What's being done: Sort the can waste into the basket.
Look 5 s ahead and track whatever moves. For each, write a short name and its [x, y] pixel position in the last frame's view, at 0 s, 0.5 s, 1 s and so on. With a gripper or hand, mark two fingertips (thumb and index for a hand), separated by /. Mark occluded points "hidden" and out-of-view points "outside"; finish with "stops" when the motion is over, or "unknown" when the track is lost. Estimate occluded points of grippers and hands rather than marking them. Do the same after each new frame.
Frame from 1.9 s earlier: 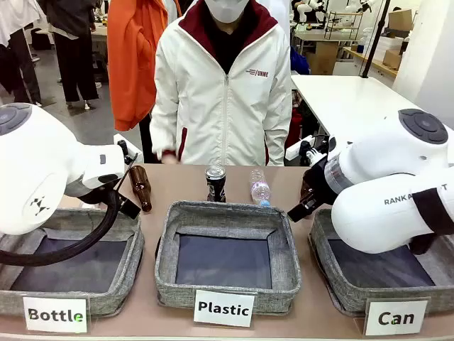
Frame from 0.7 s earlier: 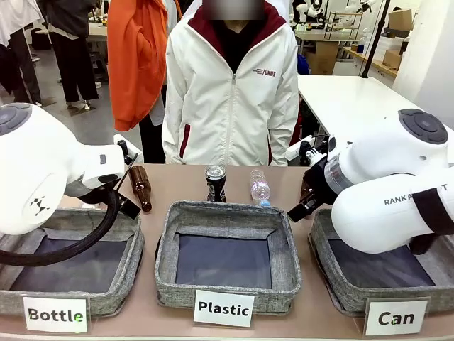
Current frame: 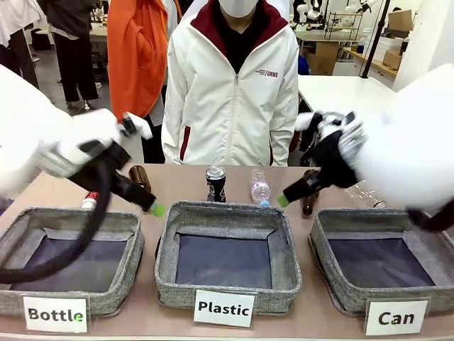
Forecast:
brown glass bottle: [309, 191] [309, 191] [309, 191] [309, 191] [309, 191] [309, 191] [296, 181] [263, 154] [229, 128] [206, 154] [182, 180]
hand on the right: outside outside outside [257, 151]/[258, 158] [281, 168]/[287, 175] [299, 184]/[311, 188] [288, 176]/[299, 181] [261, 147]/[266, 160] [233, 119]/[233, 139] [228, 120]/[226, 138] [223, 121]/[220, 138]
robot's left gripper: [158, 210]/[139, 198] outside/[8, 171] outside outside outside [54, 155]/[34, 169] [98, 168]/[69, 174] [94, 159]/[61, 167] [95, 180]/[61, 187] [106, 193]/[74, 198] [95, 162]/[65, 173]
robot's right gripper: [308, 190]/[282, 197] [421, 145]/[435, 111] outside outside stops

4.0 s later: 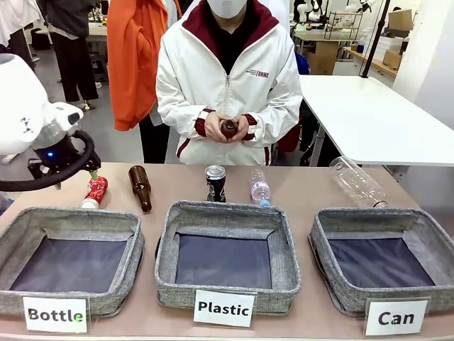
brown glass bottle: [229, 128] [206, 154] [182, 180] [159, 205] [135, 231] [112, 257] [107, 262] stops
hand on the right: [233, 119]/[233, 139] [228, 120]/[226, 138] [223, 121]/[220, 138] [218, 123]/[214, 138] [213, 124]/[208, 137] [208, 125]/[201, 137] [203, 124]/[195, 133] [203, 124]/[197, 131] [212, 124]/[206, 130] [234, 126]/[229, 134] [313, 151]/[322, 154]
robot's left gripper: [95, 180]/[61, 187] [106, 193]/[74, 198] [95, 162]/[65, 173] [95, 162]/[65, 173] [89, 146]/[61, 159] outside [7, 134]/[9, 158] [51, 128]/[30, 142] [110, 163]/[80, 164] [109, 163]/[79, 162] [110, 190]/[80, 190]

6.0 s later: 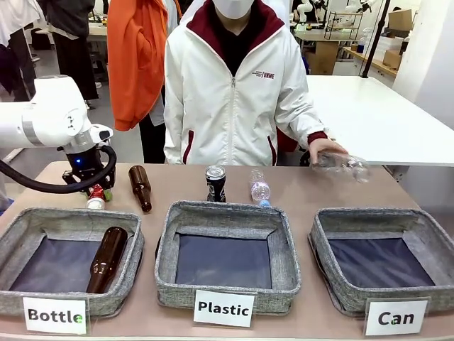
crushed red can: [96, 193] [95, 191] [91, 172] [99, 178] [99, 182] [195, 158] [337, 163] [371, 192] [405, 221] [408, 256] [391, 268]
large clear plastic bottle: [340, 166] [273, 180] [241, 229] [223, 257] stops
hand on the right: [314, 164]/[342, 153] [271, 159]/[296, 175] [247, 211]/[263, 223] [247, 202]/[253, 211] [313, 153]/[315, 160] outside outside outside outside outside outside
robot's left gripper: [108, 199]/[90, 201] [105, 195]/[91, 196] [96, 155]/[81, 154] [112, 193]/[104, 183] [110, 191]/[101, 182] [192, 170]/[185, 156] [381, 182]/[373, 163] [418, 212]/[413, 196] [428, 240]/[421, 210] [427, 238]/[420, 206] [424, 231]/[416, 198]

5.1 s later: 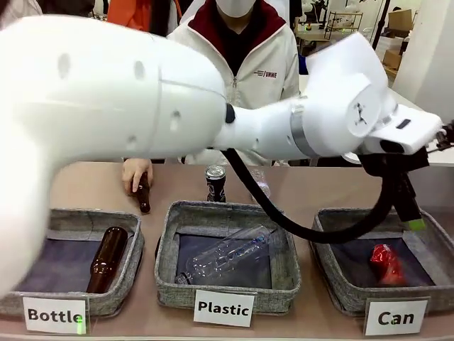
brown glass bottle: [140, 188] [116, 169] [77, 223] [80, 258] [84, 255] stops
hand on the left: [150, 184]/[135, 191] [127, 163]/[105, 171] [99, 212]/[63, 220] [96, 248]/[65, 264] outside outside outside outside outside outside outside
robot's left gripper: [420, 228]/[412, 196] [374, 210]/[368, 179] [324, 198]/[317, 165] [315, 198]/[306, 166] [297, 198]/[290, 167] [208, 192]/[206, 166] [109, 183]/[107, 186] outside [27, 160]/[30, 184] [24, 160]/[27, 184] [24, 159]/[27, 184]
robot's right gripper: outside outside [444, 193]/outside [446, 194]/outside [449, 194]/outside [390, 190]/[417, 162] [327, 181]/[345, 153] [359, 170]/[375, 142] [364, 170]/[377, 143] [363, 170]/[377, 143] [371, 167]/[386, 142]

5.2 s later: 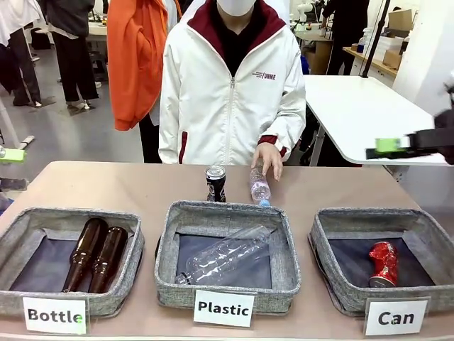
small plastic bottle with blue cap: [260, 188] [260, 188] [238, 189] [206, 225] [197, 246] stops
hand on the right: [253, 168]/[264, 175] [248, 183]/[253, 185] [234, 178]/[241, 183] [209, 216]/[217, 225] [223, 196]/[227, 203] [255, 167]/[257, 171] outside outside outside outside outside
robot's right gripper: [367, 156]/[377, 144] [335, 153]/[329, 152] [431, 181]/[449, 172] [423, 190]/[440, 181] [317, 177]/[318, 171] [396, 170]/[410, 162] [438, 183]/outside [312, 168]/[310, 171] [280, 172]/[274, 176] [270, 166]/[266, 174] [245, 170]/[244, 183]

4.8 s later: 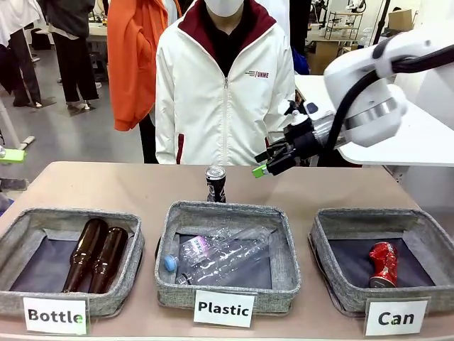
crushed red can: [384, 266] [384, 266] [384, 266] [384, 266] [384, 266] [384, 266] [384, 266] [384, 266] [384, 266] [384, 266] [407, 270]
crushed black can: [216, 187] [216, 187] [216, 187] [216, 187] [215, 188] [218, 184] [263, 175] [336, 163] [405, 205] [400, 212] [354, 251]
robot's right gripper: [254, 162]/[252, 174] [233, 180]/[235, 194] [217, 186]/[220, 202] [206, 183]/[209, 191] [207, 187]/[208, 190] [208, 185]/[209, 191] [243, 146]/[244, 152] [328, 162]/[334, 170] [387, 204]/[394, 214] [382, 204]/[393, 221] [380, 204]/[393, 223]

